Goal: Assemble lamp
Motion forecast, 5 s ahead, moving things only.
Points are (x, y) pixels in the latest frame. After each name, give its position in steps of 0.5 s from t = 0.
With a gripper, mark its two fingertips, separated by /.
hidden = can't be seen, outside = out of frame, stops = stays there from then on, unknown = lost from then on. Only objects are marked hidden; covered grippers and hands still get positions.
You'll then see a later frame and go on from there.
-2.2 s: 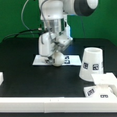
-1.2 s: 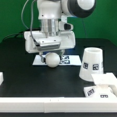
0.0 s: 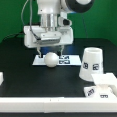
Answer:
gripper: (58, 56)/(42, 58) (57, 52)/(46, 55) (56, 53)/(54, 56) (54, 53)/(58, 56) (51, 49)/(62, 51) (48, 51)/(62, 52) (48, 51)/(66, 51) (40, 51)/(58, 50) (41, 51)/(59, 49) (45, 54)/(63, 53) (41, 55)/(59, 53)

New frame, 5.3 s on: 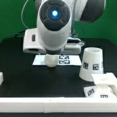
white lamp bulb: (52, 60) (52, 60) (52, 60) (51, 60) (52, 43) (55, 40) (63, 39) (76, 38) (87, 38) (96, 39) (99, 44)
gripper: (42, 53)/(60, 54) (42, 56)/(59, 57) (42, 60)/(59, 61) (43, 61)/(57, 61) (46, 48)/(61, 48) (42, 43)/(59, 43) (62, 38)/(81, 37) (62, 38)/(81, 37) (80, 33)/(102, 32) (83, 33)/(105, 33) (88, 39)/(111, 38)

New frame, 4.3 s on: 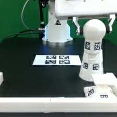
white lamp bulb: (94, 37) (99, 42) (100, 47) (105, 52) (105, 57) (104, 61) (105, 62) (101, 62) (102, 62) (103, 63) (104, 63)
white lamp base: (102, 89) (102, 89) (102, 89) (102, 89) (101, 88) (100, 87) stops
gripper: (83, 33)/(105, 32) (87, 37)/(110, 36) (89, 41)/(112, 40) (94, 46)/(116, 45) (94, 52)/(116, 51) (95, 57)/(116, 56) (92, 57)/outside (84, 51)/(112, 50) (87, 57)/(114, 57) (90, 58)/outside (93, 57)/(116, 58)

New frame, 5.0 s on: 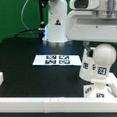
white lamp bulb: (104, 63) (106, 63) (105, 63) (105, 64) (105, 64) (105, 64) (105, 65) (104, 65) (103, 65) (104, 65) (105, 65)
white lamp base: (100, 87) (102, 88) stops
gripper: (93, 57)/(116, 58) (99, 55)/outside (106, 55)/(114, 61) (98, 56)/(116, 62) (94, 57)/outside (92, 62)/outside (94, 62)/(116, 62) (95, 60)/(116, 64) (99, 60)/(112, 65) (99, 60)/(114, 65) (93, 58)/outside

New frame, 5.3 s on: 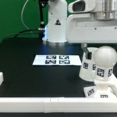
white lamp bulb: (105, 65) (105, 65) (105, 64) (104, 64) (104, 64) (105, 65) (105, 65) (104, 64) (103, 64) stops
gripper: (92, 59)/outside (94, 60)/(116, 59) (94, 59)/(116, 60) (95, 57)/(114, 61) (98, 57)/(111, 62) (92, 56)/outside (92, 57)/outside (92, 61)/(116, 60) (93, 60)/(115, 60) (91, 58)/(113, 61) (92, 57)/(107, 62)

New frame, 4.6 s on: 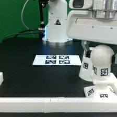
white lamp bulb: (102, 64) (103, 64) (104, 65) stops
white conical lamp shade: (92, 65) (92, 65) (92, 65) (92, 65) (92, 65) (92, 65) (92, 65) (92, 65) (94, 65) (94, 63) (90, 49)
gripper: (91, 57)/(112, 61) (93, 57)/(106, 63) (99, 56)/(108, 63) (97, 42)/(110, 46) (98, 41)/(110, 45) (109, 34)/outside (103, 37)/outside (97, 51)/(112, 58) (97, 56)/(111, 62) (102, 58)/(105, 59) (97, 40)/(98, 40)

